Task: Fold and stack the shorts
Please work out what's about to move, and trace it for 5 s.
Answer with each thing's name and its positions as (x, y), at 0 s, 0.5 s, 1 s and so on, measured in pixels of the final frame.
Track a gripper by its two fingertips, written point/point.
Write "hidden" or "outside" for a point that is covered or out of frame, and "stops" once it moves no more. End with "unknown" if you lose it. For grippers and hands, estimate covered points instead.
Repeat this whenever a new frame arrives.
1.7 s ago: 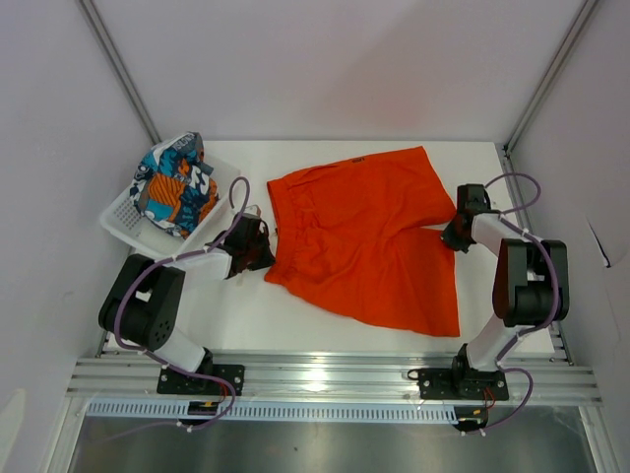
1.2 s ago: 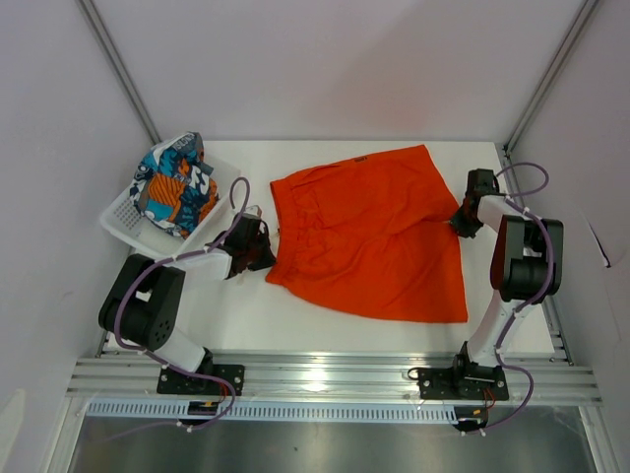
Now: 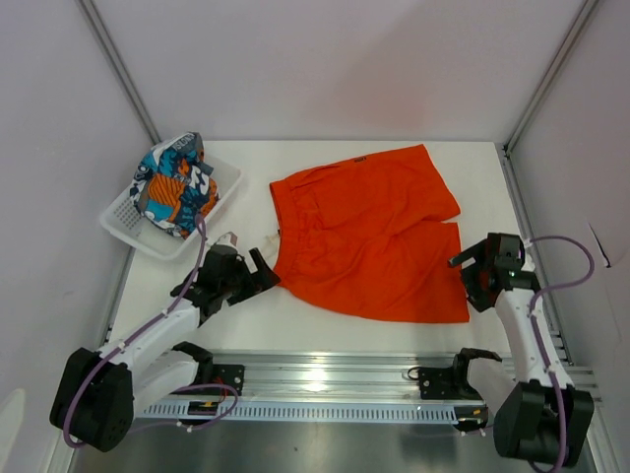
robot's left gripper: (252, 292)/(278, 279) (258, 294)/(281, 278) (259, 296)/(281, 280) (264, 294)/(281, 277) (272, 282)/(281, 270) (274, 278)/(274, 278) (264, 291)/(264, 291) (265, 294)/(265, 294) (263, 284)/(263, 284) (260, 251)/(260, 251) (254, 226)/(254, 226)
robot's right gripper: (451, 266)/(468, 295) (445, 291)/(456, 321) (448, 309)/(454, 329) (451, 315)/(451, 315) (448, 315)/(448, 315) (454, 311)/(454, 311) (467, 302)/(467, 302) (482, 291)/(482, 291) (494, 275)/(494, 275) (489, 236)/(489, 236) (479, 202)/(479, 202)

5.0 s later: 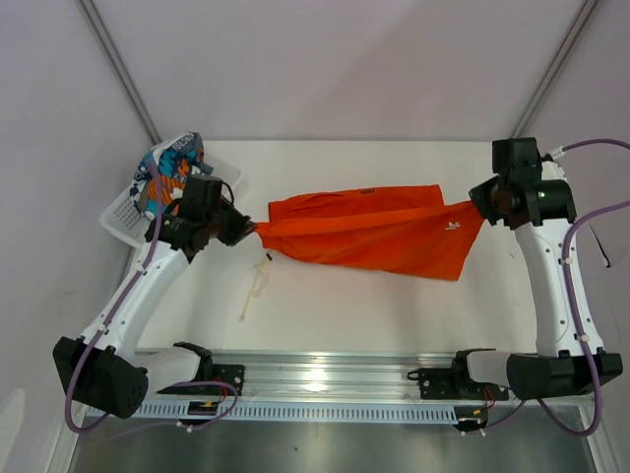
orange shorts: (376, 230) (378, 235) (385, 263) (374, 263) (371, 259) (368, 250) (365, 250) stops
robot's left gripper: (254, 226)/(254, 226) (251, 245)/(251, 245) (244, 258)/(244, 258) (245, 256)/(245, 256) (249, 236)/(249, 236) (255, 217)/(255, 217) (260, 219)/(260, 219) (248, 218)/(267, 196) (248, 230)/(271, 211) (244, 262)/(271, 248) (247, 271)/(273, 258)
robot's right gripper: (479, 202)/(479, 202) (490, 230)/(490, 230) (497, 246)/(497, 246) (479, 226)/(479, 226) (467, 206)/(467, 206) (453, 199)/(453, 199) (438, 202)/(438, 202) (439, 175)/(454, 194) (362, 193)/(378, 199) (311, 230)/(311, 230) (337, 247)/(337, 247)

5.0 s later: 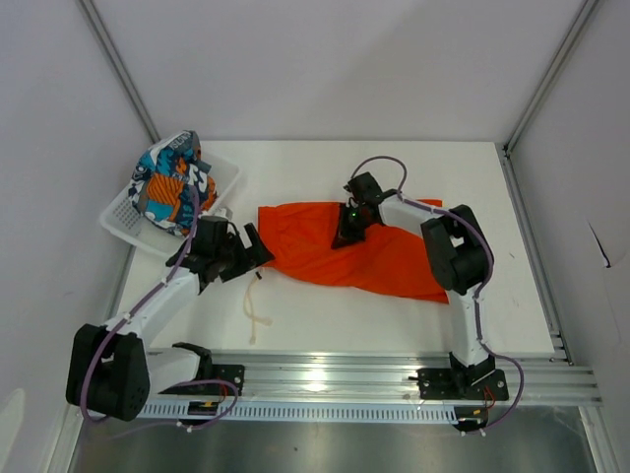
orange shorts: (362, 246) (362, 246) (362, 246) (363, 247) (381, 251) (383, 251) (383, 251) (383, 251) (384, 255) (374, 257) (352, 245)
robot's left gripper: (246, 270)/(272, 257) (259, 271)/(283, 260) (258, 274)/(280, 261) (253, 268)/(274, 256) (256, 282)/(276, 270) (275, 279)/(293, 268) (284, 268)/(302, 255) (288, 265)/(302, 255) (294, 258)/(297, 256) (292, 248)/(292, 248) (272, 225)/(272, 225)
robot's right gripper: (333, 246)/(333, 246) (341, 243)/(341, 243) (289, 225)/(293, 226) (282, 250)/(285, 251) (305, 266)/(309, 266) (306, 267)/(309, 268) (306, 269)/(310, 270) (303, 269)/(307, 270) (302, 269)/(305, 270) (318, 262)/(322, 263) (340, 270)/(340, 270)

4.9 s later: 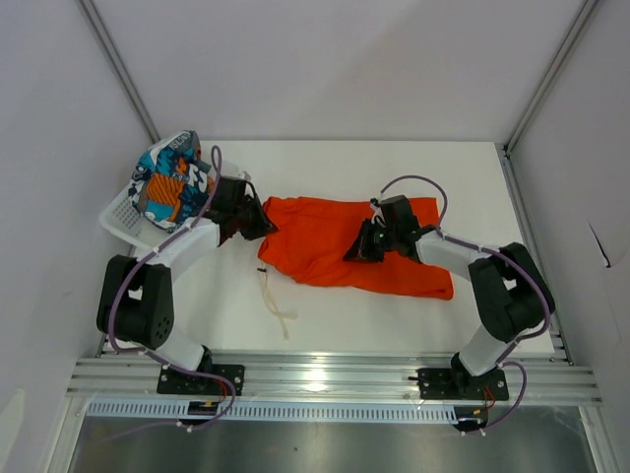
orange shorts: (356, 245) (338, 242) (333, 265) (327, 275) (328, 277) (328, 277) (330, 279) (335, 282) (342, 287) (350, 289) (350, 289)
robot's left gripper: (276, 230)/(276, 230) (264, 216)/(264, 216) (275, 217)/(275, 217) (287, 215)/(287, 215) (294, 219)/(294, 219) (289, 223)/(289, 223) (291, 227)/(291, 227) (309, 232)/(309, 232) (322, 238)/(322, 239) (338, 239)/(338, 239) (350, 254)/(350, 254)
robot's right gripper: (343, 259)/(343, 259) (320, 278)/(320, 278) (298, 301)/(298, 301) (287, 293)/(287, 293) (285, 287)/(285, 287) (293, 280)/(293, 280) (347, 261)/(360, 269) (389, 283)/(402, 289) (389, 286)/(397, 289) stops

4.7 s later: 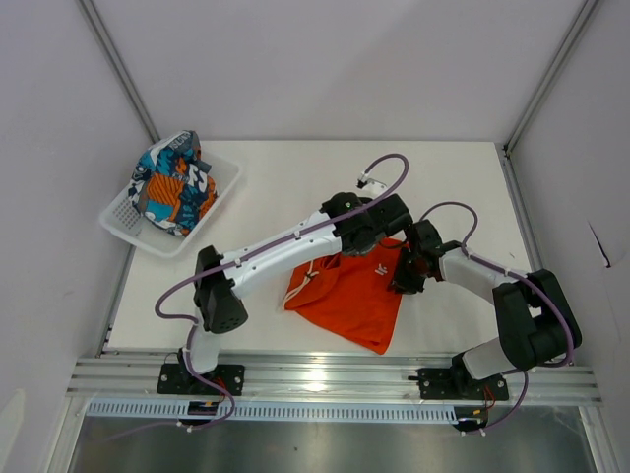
robot's left gripper: (341, 243)/(341, 243) (359, 259)/(359, 259) (364, 275)/(364, 275) (347, 278)/(381, 276) (351, 266)/(386, 264) (347, 289)/(380, 294) (359, 295)/(391, 305) (362, 299)/(392, 312) (370, 306)/(390, 319) (379, 312)/(398, 329) (369, 303)/(399, 328)
robot's right gripper: (389, 288)/(393, 290) (389, 288)/(393, 290) (388, 287)/(392, 288) (389, 285)/(394, 288) (412, 275)/(421, 281) (398, 275)/(423, 292) (385, 269)/(414, 284) (378, 273)/(408, 284) (377, 275)/(404, 283) (385, 275)/(394, 277) (378, 262)/(385, 263)

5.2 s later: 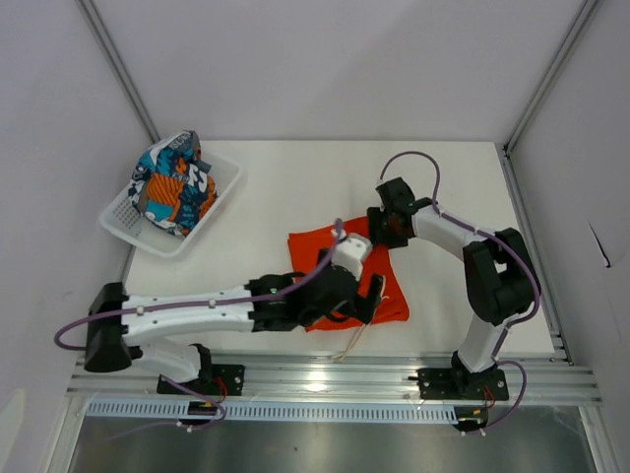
orange shorts: (348, 274) (347, 274) (347, 273) (346, 273) (346, 273) (351, 269) (383, 268) (403, 263) stops
robot's left gripper: (346, 281)/(380, 298) (271, 275)/(304, 272) (259, 273)/(291, 266) (254, 277)/(286, 269) (253, 279)/(284, 271) (253, 283)/(284, 276) (254, 283)/(285, 276) (257, 283)/(288, 277) stops
robot's right gripper: (371, 246)/(387, 246) (351, 239)/(377, 238) (330, 310)/(353, 323) (345, 325)/(366, 342) (336, 317)/(353, 333) (357, 315)/(357, 315) (424, 285)/(424, 285) (454, 261)/(481, 276) (432, 224)/(466, 237) (352, 226)/(380, 214) (344, 237)/(367, 219)

